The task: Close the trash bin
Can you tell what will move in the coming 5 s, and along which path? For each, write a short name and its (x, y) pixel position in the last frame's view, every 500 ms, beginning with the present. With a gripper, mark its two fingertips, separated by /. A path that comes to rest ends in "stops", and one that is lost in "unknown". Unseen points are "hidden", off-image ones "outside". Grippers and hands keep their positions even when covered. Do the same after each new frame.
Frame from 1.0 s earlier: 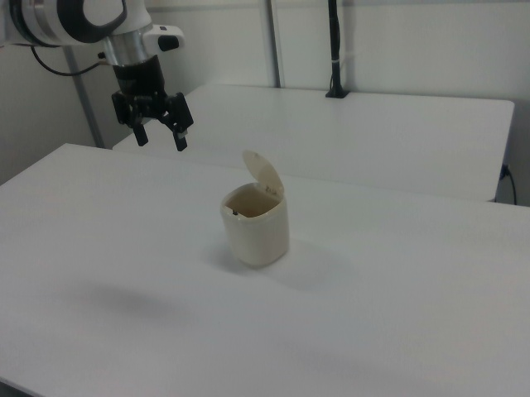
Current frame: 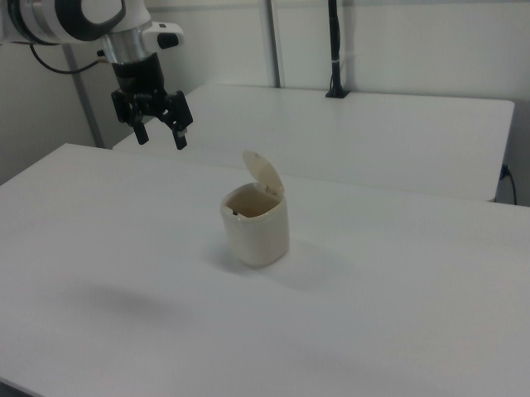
cream trash bin lid: (263, 173) (263, 173) (263, 173) (263, 173) (263, 173) (258, 184) (253, 197) stops
gripper: (183, 147)/(148, 143) (173, 151)/(161, 150) (172, 148)/(171, 148) (231, 135)/(230, 134) (266, 140)/(266, 139) (262, 170)/(261, 170) (247, 199)/(247, 199) (248, 205)/(248, 205) (202, 175)/(202, 175) (170, 158)/(167, 158) (177, 156)/(148, 152)

